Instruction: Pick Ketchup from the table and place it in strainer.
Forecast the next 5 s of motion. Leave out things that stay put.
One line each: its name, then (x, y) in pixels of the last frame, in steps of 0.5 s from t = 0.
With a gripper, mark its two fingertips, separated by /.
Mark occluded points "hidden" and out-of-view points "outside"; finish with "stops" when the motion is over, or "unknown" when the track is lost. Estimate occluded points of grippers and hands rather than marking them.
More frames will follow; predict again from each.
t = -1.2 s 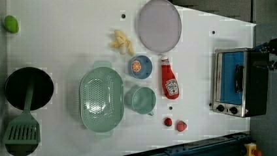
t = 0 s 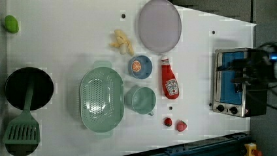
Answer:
red ketchup bottle: (170, 80) (170, 80) (170, 80) (170, 80) (170, 80) (170, 78) (176, 78) (185, 78) (185, 80) (139, 92) (114, 100)
robot gripper: (218, 69)/(231, 81) (195, 82)/(212, 83) (186, 84)/(201, 85) (172, 85)/(186, 86) (165, 86)/(178, 87) (165, 86)/(177, 87) (171, 87)/(184, 88) (179, 88)/(194, 89) (179, 92)/(195, 93) (132, 104)/(148, 105) (106, 111)/(121, 112)

